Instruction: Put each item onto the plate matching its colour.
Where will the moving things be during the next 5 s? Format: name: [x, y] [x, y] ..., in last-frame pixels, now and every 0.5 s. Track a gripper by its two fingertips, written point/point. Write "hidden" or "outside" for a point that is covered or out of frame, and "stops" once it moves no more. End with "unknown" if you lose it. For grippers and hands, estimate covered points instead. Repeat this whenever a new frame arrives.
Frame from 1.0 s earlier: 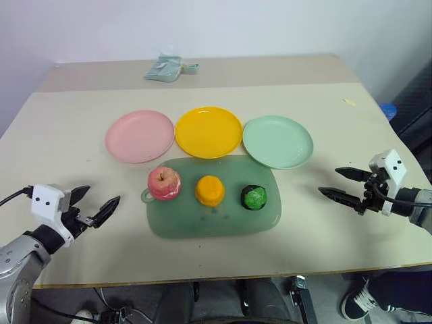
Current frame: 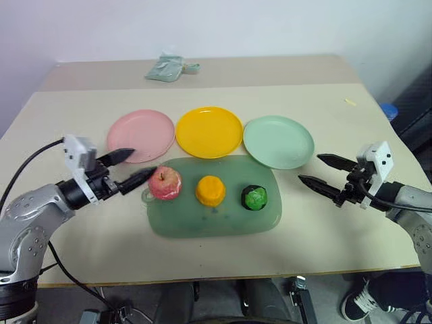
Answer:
pinkish-red apple: [165, 184] [165, 184] [130, 124] [130, 127] stops
yellow-orange round item: [210, 191] [210, 191] [210, 191] [210, 191] [210, 191] [207, 184] [210, 135] stops
green and black toy cabbage: [254, 198] [254, 198] [254, 198] hidden hidden [254, 198] [254, 198] [254, 198] [250, 191] [279, 136] [279, 138]
left gripper: [135, 150]/[157, 167] [159, 168]/[174, 192] [126, 114]/[142, 123] [127, 139]/[145, 154] [129, 166]/[151, 190] [142, 196]/[160, 225] [160, 195]/[177, 225] [175, 201]/[191, 234] [188, 196]/[201, 231] [186, 194]/[202, 226] [110, 177]/[134, 193]
right gripper: [317, 155]/[298, 176] [291, 164]/[276, 192] [283, 157]/[268, 186] [251, 164]/[237, 192] [217, 171]/[203, 199] [209, 171]/[199, 190] [210, 122]/[199, 137] [253, 155]/[244, 186] [242, 180]/[236, 197] [277, 126]/[267, 136] [329, 138]/[306, 153]

